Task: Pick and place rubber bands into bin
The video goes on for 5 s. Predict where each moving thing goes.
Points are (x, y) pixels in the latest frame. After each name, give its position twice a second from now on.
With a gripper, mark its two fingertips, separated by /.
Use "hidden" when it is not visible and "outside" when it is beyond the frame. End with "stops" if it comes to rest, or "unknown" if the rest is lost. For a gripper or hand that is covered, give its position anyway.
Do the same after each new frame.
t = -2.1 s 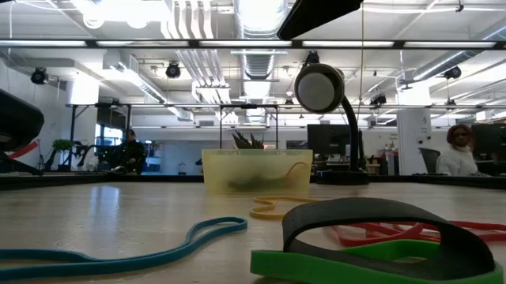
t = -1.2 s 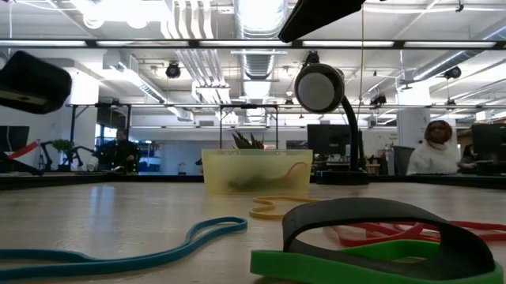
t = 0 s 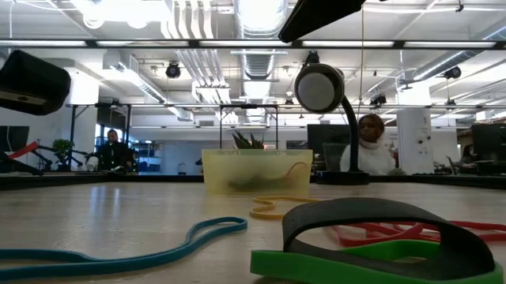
dark purple rubber band: hidden hidden hidden hidden hidden hidden hidden hidden (110, 121) (150, 92) (202, 97)
robot's left gripper: outside outside outside outside outside outside outside (42, 128)/(42, 128) (113, 57)/(112, 57) (164, 54)/(164, 54) (208, 61)/(208, 61)

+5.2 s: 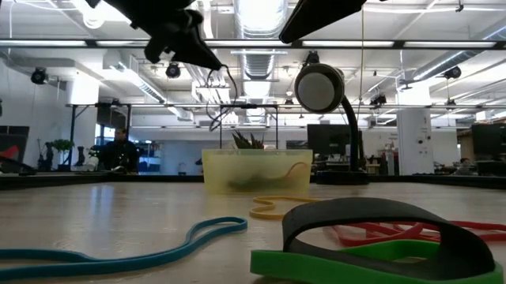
dark purple rubber band: (221, 98) (234, 121) (241, 156) (247, 176) stops
red rubber band: (386, 234) (386, 234) (386, 234) (386, 234) (386, 234) (386, 234) (386, 234) (384, 233) (381, 231) (376, 225) (368, 202)
robot's left gripper: (219, 67)/(219, 67) (235, 88)/(235, 88) (240, 134)/(240, 134) (233, 132)/(231, 134) (166, 99)/(156, 97) (81, 100)/(58, 96) (69, 135)/(43, 133) (73, 134)/(47, 132) (71, 137)/(45, 135) (72, 136)/(46, 134) (69, 147)/(43, 145)
robot's right gripper: (284, 41)/(283, 41) (284, 41)/(283, 41) (286, 42)/(284, 42) (286, 44)/(285, 44) (288, 54)/(286, 54) (306, 70)/(303, 71) (367, 134)/(360, 137) (376, 188)/(356, 191) (353, 212)/(335, 211) (342, 210)/(337, 209) (329, 175)/(329, 175)

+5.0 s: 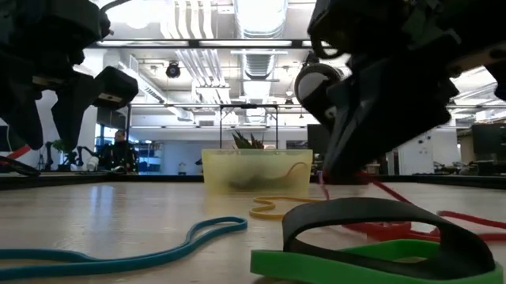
red rubber band: (368, 202) (329, 167) (289, 133) (249, 98) (258, 137) (261, 168) (261, 174) stops
robot's left gripper: (69, 147)/(43, 145) (99, 137)/(77, 137) (119, 132)/(101, 134) (117, 135)/(99, 138) (117, 135)/(99, 137) (117, 135)/(99, 138) (70, 154)/(47, 153) outside outside outside outside
robot's right gripper: (329, 175)/(329, 175) (284, 81)/(283, 81) (242, 29)/(242, 29) (245, 62)/(245, 62) (259, 108)/(259, 108) (256, 118)/(259, 116) (257, 111)/(259, 110) (256, 71)/(254, 73) stops

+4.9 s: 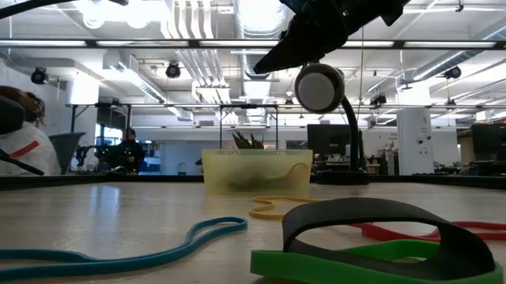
red rubber band: hidden hidden (26, 168) (106, 140) (166, 106) (195, 96) (224, 127) (241, 158) (245, 165) (247, 173) (247, 174)
robot's left gripper: outside outside (44, 149)/(43, 149) (127, 82)/(127, 82) (160, 59)/(160, 59) (200, 41)/(200, 41) (233, 94)/(233, 94) (244, 138)/(244, 138) (246, 133)/(246, 134) (224, 133)/(221, 135) (185, 88)/(178, 89)
robot's right gripper: (257, 68)/(255, 70) (257, 67)/(255, 70) (258, 69)/(256, 71) (258, 68)/(256, 71) (261, 57)/(258, 61) (263, 54)/(260, 58) (266, 50)/(262, 55) (268, 47)/(263, 52) (268, 48)/(264, 53) (286, 73)/(282, 80) (347, 103)/(336, 113)

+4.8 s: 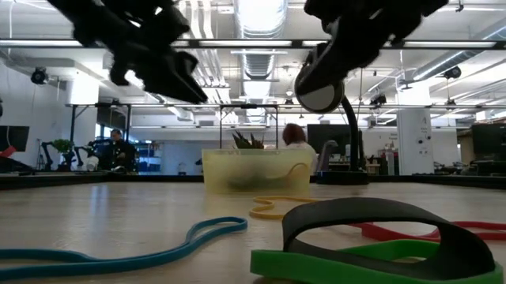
magenta rubber band: hidden hidden hidden hidden hidden hidden hidden hidden hidden (416, 122) (370, 112)
robot's left gripper: (207, 102)/(202, 104) (165, 82)/(158, 83) (165, 77)/(157, 78) (165, 85)/(157, 87) (165, 85)/(157, 87) (165, 82)/(157, 82) (165, 85)/(156, 86) (166, 83)/(157, 83) stops
robot's right gripper: (305, 84)/(297, 91) (476, 134)/(455, 148) outside outside outside outside outside outside outside (436, 96)/(436, 96) (344, 46)/(344, 45)

